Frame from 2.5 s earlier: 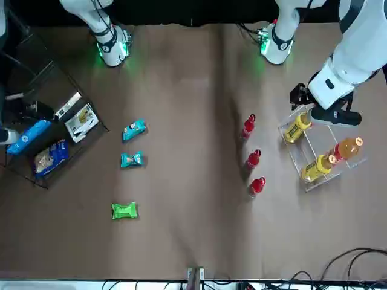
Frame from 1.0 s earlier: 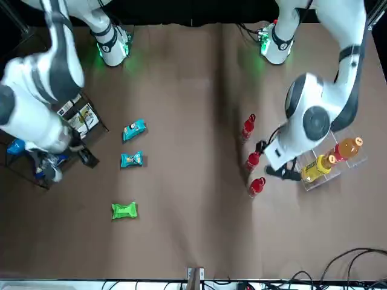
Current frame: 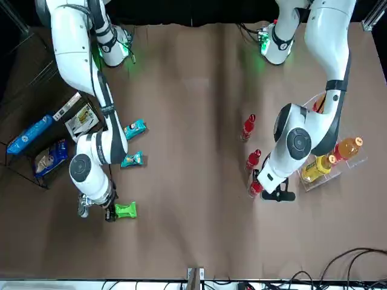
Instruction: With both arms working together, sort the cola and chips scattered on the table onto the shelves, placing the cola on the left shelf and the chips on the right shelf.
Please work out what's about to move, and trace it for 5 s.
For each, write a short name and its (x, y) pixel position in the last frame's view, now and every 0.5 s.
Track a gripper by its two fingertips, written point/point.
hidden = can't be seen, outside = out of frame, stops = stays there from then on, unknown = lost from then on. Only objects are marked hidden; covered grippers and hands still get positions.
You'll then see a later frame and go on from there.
green chip packet: (124, 211) (124, 211) (124, 211) (126, 211) (124, 211) (98, 190) (45, 144) hidden hidden hidden (1, 108)
red cola bottle: (256, 187) (256, 187) (256, 187) (256, 187) (285, 165) (330, 132) (354, 107) (355, 101) (350, 101) (344, 100) (340, 101)
left gripper: (112, 220)/(113, 207) (115, 221)/(117, 206) (118, 221)/(120, 206) (119, 218)/(120, 209) (117, 217)/(119, 209) (90, 196)/(92, 188) (35, 150)/(37, 143) outside outside outside outside
right gripper: (253, 178)/(264, 187) (254, 179)/(264, 187) (254, 180)/(264, 187) (256, 180)/(263, 186) (286, 156)/(293, 161) (339, 120)/(344, 127) (369, 94)/(373, 100) (370, 88)/(374, 94) (363, 88)/(368, 94) (357, 88)/(361, 94) (352, 88)/(356, 94)

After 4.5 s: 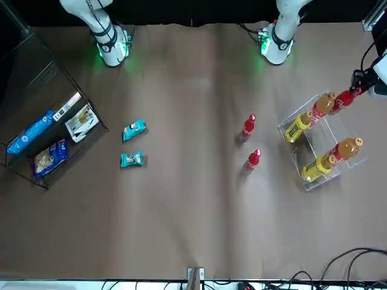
teal chip packet: (132, 159) (132, 159) (132, 159) (132, 159) (132, 159) (132, 159) (132, 159) (132, 159) (126, 161) (110, 164) (64, 130)
left gripper: outside outside outside (42, 130)/(41, 120) (63, 144)/(66, 134) (93, 163)/(101, 154) (107, 164)/(112, 155) (121, 165)/(123, 156) (123, 168)/(123, 158) (105, 169)/(106, 160) (58, 136)/(58, 128)
right gripper: (356, 88)/(360, 94) (352, 88)/(356, 94) (345, 84)/(351, 90) (349, 79)/(356, 85) (323, 91)/(331, 97) (284, 112)/(293, 119) (271, 127)/(281, 134) (258, 142)/(268, 150) (251, 152)/(260, 159) (252, 153)/(259, 158) (255, 156)/(263, 161)

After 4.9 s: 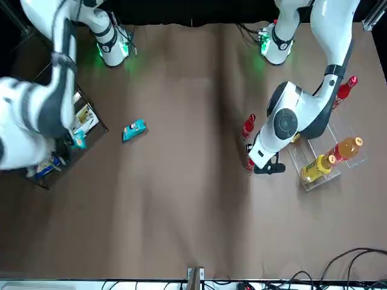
teal chip packet: (76, 141) (35, 100) (15, 74) (7, 77) (12, 83) (19, 91) (15, 94) hidden hidden hidden hidden
red cola bottle: (253, 163) (264, 168) (299, 144) (330, 120) (343, 110) (343, 109) (344, 109) (349, 111) (353, 112) stops
left gripper: (69, 146)/(70, 138) (28, 109)/(25, 102) (9, 83)/(5, 76) (3, 85)/(1, 79) (8, 93)/(4, 86) (14, 98)/(9, 91) (13, 98)/(5, 89) (50, 119)/(47, 111) (87, 141)/(88, 134) (104, 141)/(103, 131) (122, 141)/(119, 129)
right gripper: (253, 154)/(260, 159) (264, 158)/(272, 163) (301, 133)/(308, 138) (339, 105)/(345, 112) (355, 95)/(360, 102) (354, 94)/(360, 100) (356, 95)/(361, 101) (362, 96)/(367, 103) (368, 98)/(373, 105) stops

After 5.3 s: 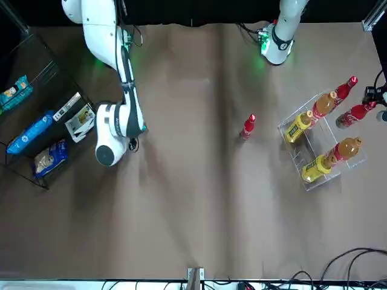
teal chip packet: (134, 130) hidden hidden (79, 110) (64, 93) (37, 62) (36, 61) (40, 68) stops
left gripper: (133, 141)/(129, 127) (133, 137)/(129, 128) (125, 137)/(122, 130) (94, 127)/(91, 120) (59, 101)/(56, 94) (32, 69)/(27, 63) (31, 68)/(26, 61) (33, 74)/(29, 67) (33, 78)/(27, 68) (40, 92)/(33, 81) (62, 115)/(62, 108)
right gripper: (369, 101)/(374, 108) (364, 102)/(370, 109) (359, 101)/(371, 109) (345, 103)/(360, 111) (307, 107)/(319, 115) (253, 110)/(263, 118) (245, 115)/(256, 123) (246, 118)/(255, 124) stops

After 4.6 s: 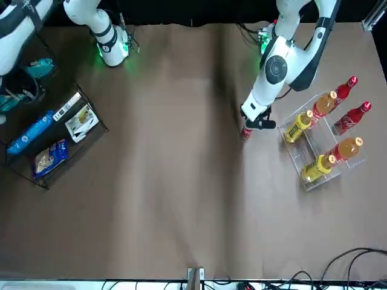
red cola bottle: (248, 128) (248, 128) (248, 128) (253, 126) (287, 121) (336, 110) (357, 105) (373, 106) (380, 114) (383, 120) (380, 121)
left gripper: (42, 95)/(34, 85) (68, 120)/(68, 113) (79, 134)/(82, 126) (78, 135)/(81, 127) (79, 137)/(82, 130) (75, 142)/(80, 134) (77, 143)/(80, 135) (81, 136)/(84, 129) (77, 132)/(78, 123) (74, 127)/(73, 117) (69, 121)/(69, 111)
right gripper: (247, 119)/(254, 123) (247, 119)/(254, 123) (247, 119)/(254, 123) (252, 116)/(259, 121) (291, 108)/(297, 113) (347, 95)/(353, 101) (373, 87)/(379, 94) outside outside outside outside

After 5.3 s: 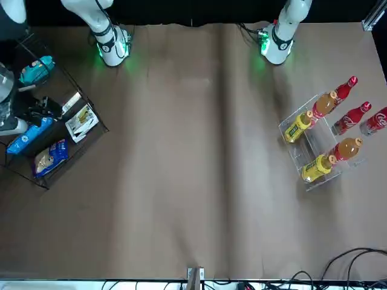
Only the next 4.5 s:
red cola bottle: (377, 121) (376, 127) (371, 130) (371, 129) (371, 129) (371, 129) (370, 129) (368, 129) (366, 131) (363, 132)
left gripper: (60, 118)/(61, 109) (63, 111)/(61, 101) (68, 108)/(65, 96) (66, 104)/(63, 92) (64, 101)/(61, 89) (61, 97)/(58, 84) (57, 95)/(55, 82) (56, 95)/(54, 82) (56, 88)/(53, 75) (55, 86)/(53, 73)
right gripper: outside outside (385, 116)/(386, 123) (385, 115)/(386, 123) (385, 114)/(386, 122) (384, 114)/(386, 122) (382, 114)/(386, 121) (381, 115)/(386, 122) (379, 117)/(384, 124) (375, 119)/(380, 126)

